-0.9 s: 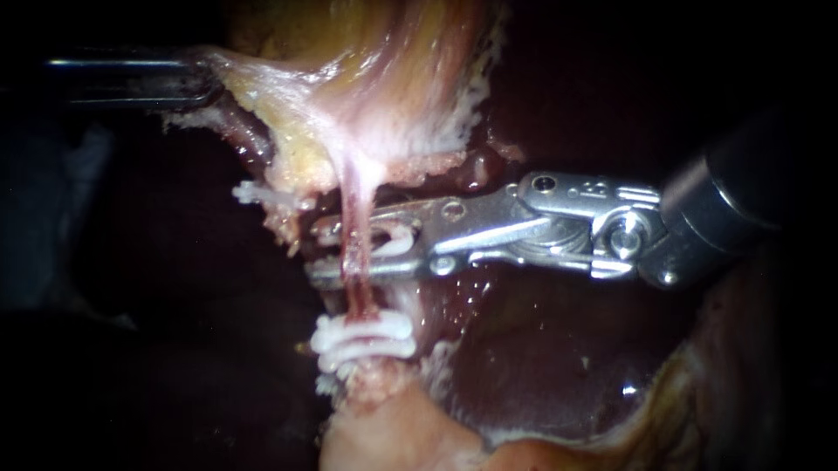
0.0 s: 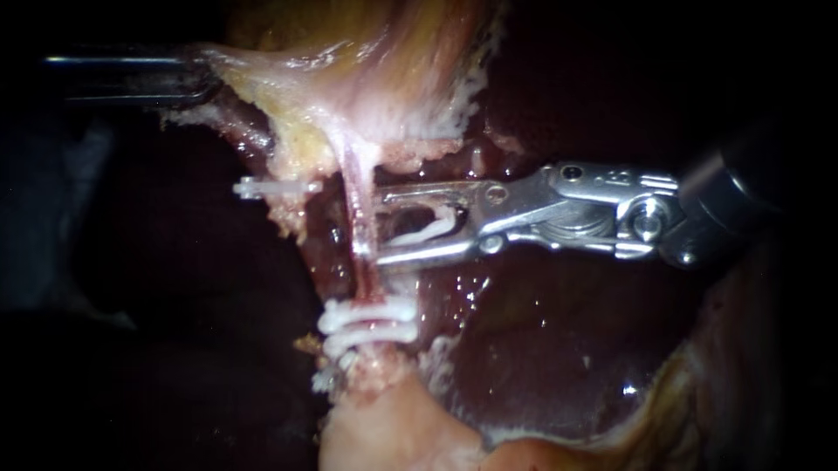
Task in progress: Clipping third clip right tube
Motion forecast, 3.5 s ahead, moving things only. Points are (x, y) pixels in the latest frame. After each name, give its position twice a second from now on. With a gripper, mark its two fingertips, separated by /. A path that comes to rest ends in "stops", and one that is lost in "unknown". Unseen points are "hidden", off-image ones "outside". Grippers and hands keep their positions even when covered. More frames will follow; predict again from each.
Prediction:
white surgical clip: (416, 224) (420, 217) (423, 209) (372, 222) (367, 230) (366, 236) (365, 239) (355, 234)
right gripper: (363, 196)/(357, 262) (367, 190)/(361, 254) (372, 183)/(364, 246) (322, 199)/(312, 260) (314, 204)/(304, 272) (308, 210)/(300, 277) (302, 220)/(296, 272) (292, 229)/(288, 249)

